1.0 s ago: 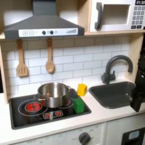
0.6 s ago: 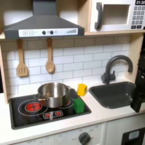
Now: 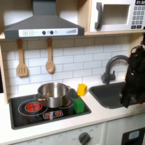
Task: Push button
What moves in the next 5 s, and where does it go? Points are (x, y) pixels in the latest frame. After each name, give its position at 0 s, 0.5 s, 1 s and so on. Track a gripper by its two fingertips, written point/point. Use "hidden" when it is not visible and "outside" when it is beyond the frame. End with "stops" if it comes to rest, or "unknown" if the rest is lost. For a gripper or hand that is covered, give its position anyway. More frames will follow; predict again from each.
gripper: (125, 105)/(137, 101) (117, 100)/(123, 98) (108, 94)/(108, 94) (99, 85)/(99, 85) (90, 75)/(90, 75) (83, 68)/(83, 68) (74, 62)/(74, 62) (66, 53)/(66, 53) (60, 48)/(60, 48) (57, 43)/(57, 43) (55, 38)/(55, 38)

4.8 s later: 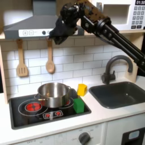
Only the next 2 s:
gripper: (56, 40)/(56, 40) (54, 36)/(54, 36) (54, 33)/(54, 33) (53, 33)/(53, 33) (52, 32)/(52, 32)

